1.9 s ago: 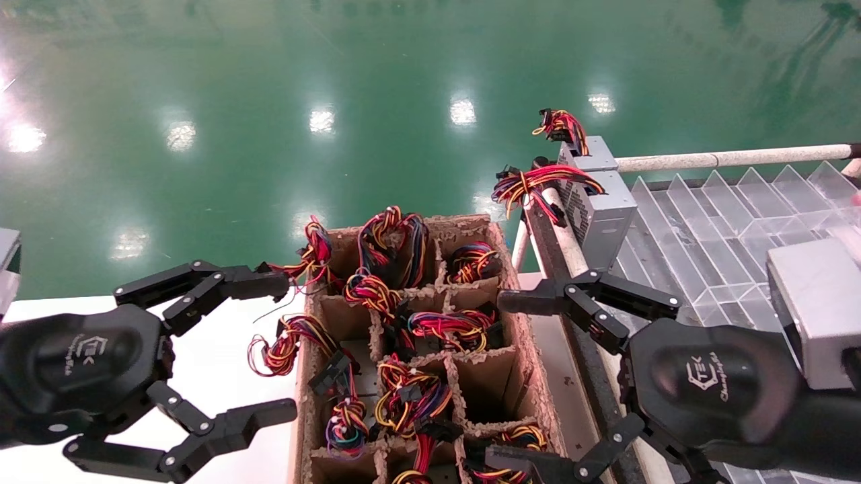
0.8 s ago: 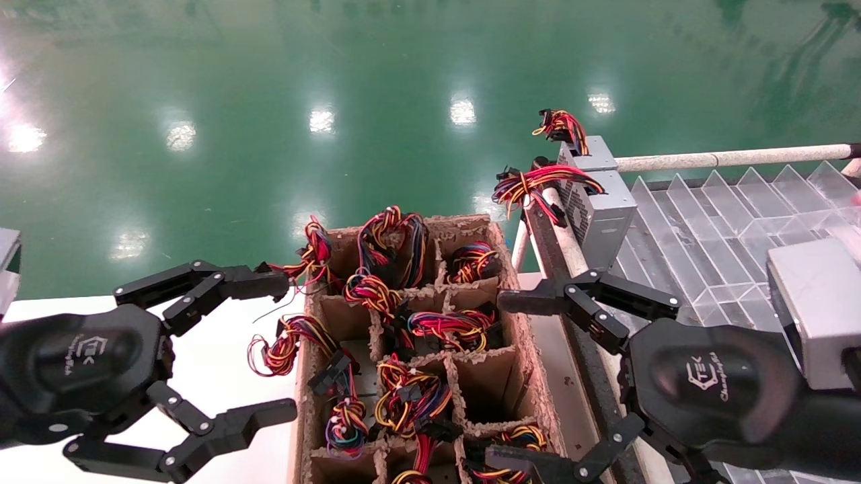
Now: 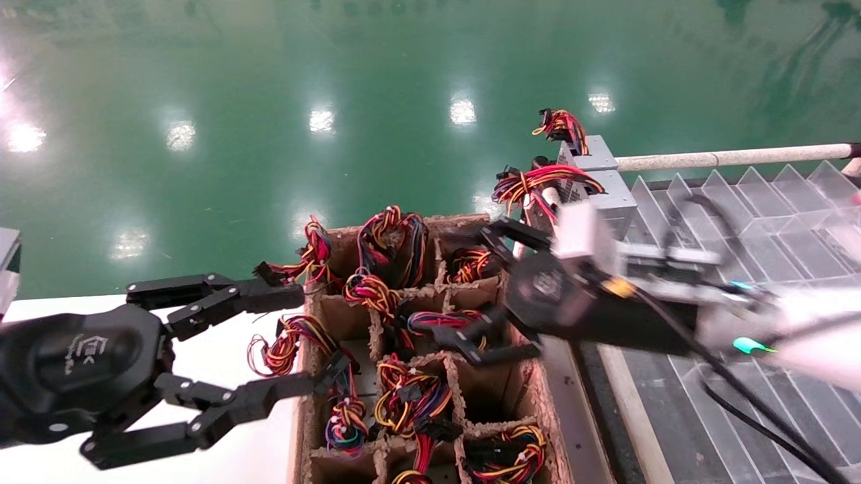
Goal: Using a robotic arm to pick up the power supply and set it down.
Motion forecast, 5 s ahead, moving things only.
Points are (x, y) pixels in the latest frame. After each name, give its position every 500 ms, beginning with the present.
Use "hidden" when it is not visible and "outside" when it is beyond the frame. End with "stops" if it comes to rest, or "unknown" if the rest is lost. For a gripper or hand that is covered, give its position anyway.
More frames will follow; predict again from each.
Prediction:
grey power supply with cables: (334, 276) (334, 276) (334, 276) (334, 276) (333, 265) (332, 239) (330, 212) (358, 202) (428, 217) (510, 228) (606, 233)
robot's right gripper: (464, 284) (384, 226) (354, 249) (344, 261) (343, 262) (345, 251) (341, 171) outside outside (637, 76) (727, 100)

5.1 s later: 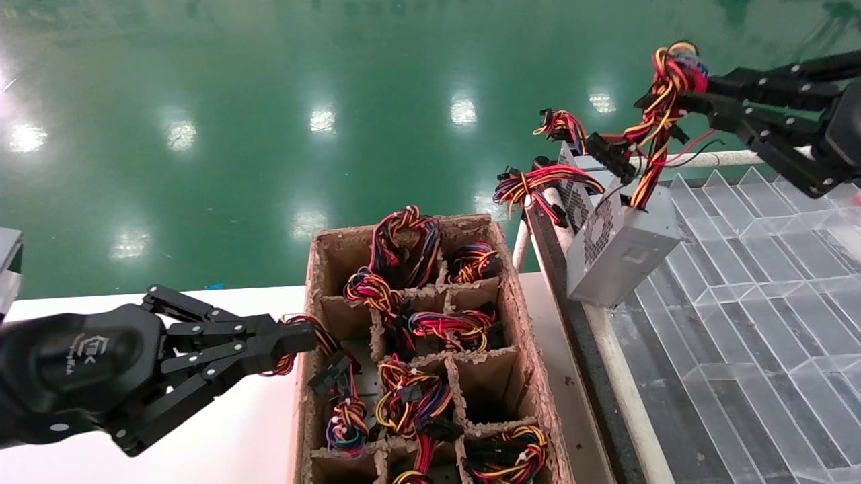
grey power supply with cables: (626, 234) (635, 240) (657, 234) (639, 244) (616, 254) (615, 260) (617, 265) stops
robot's right gripper: (725, 111) (748, 128) (764, 128) (696, 128) (630, 139) (616, 152) (621, 147) (612, 144) (589, 185) (574, 237) (562, 315)

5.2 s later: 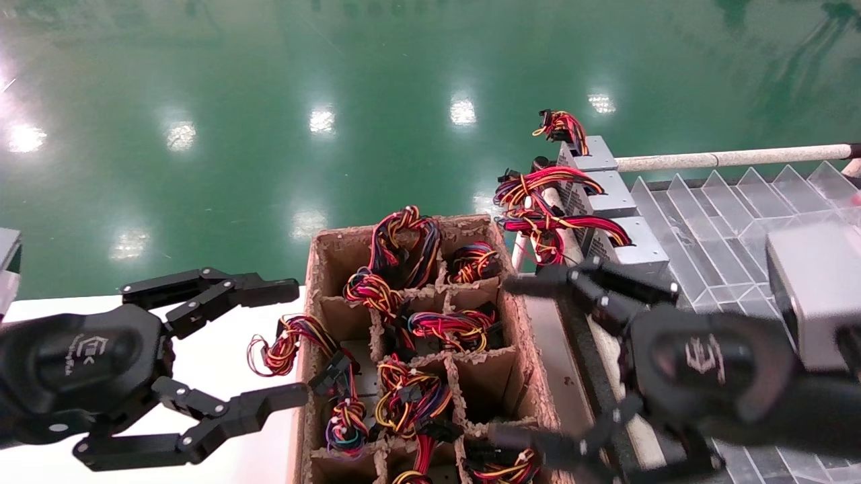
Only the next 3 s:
robot's right gripper: (557, 361) (555, 398) (555, 388) stops

